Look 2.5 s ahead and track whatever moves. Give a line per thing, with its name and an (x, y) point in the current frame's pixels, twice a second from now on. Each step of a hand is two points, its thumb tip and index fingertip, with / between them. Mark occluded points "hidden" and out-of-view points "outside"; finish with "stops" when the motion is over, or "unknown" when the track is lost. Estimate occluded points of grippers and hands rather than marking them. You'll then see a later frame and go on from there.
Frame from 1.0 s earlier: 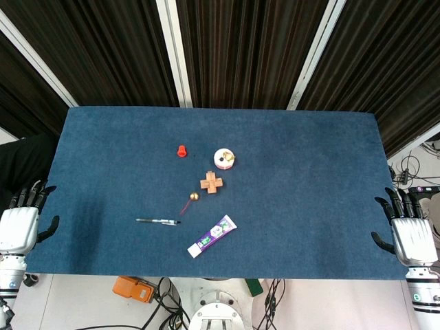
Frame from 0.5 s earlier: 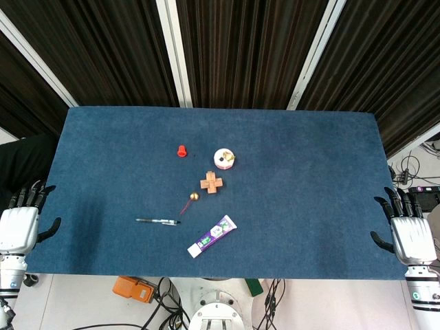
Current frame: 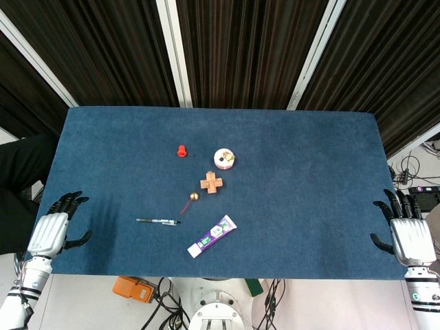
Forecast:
left robot hand: (90, 232)/(88, 199) (126, 221)/(130, 194) (138, 221)/(140, 203) (143, 222)/(144, 208) (151, 225)/(153, 214) (155, 224)/(156, 217)

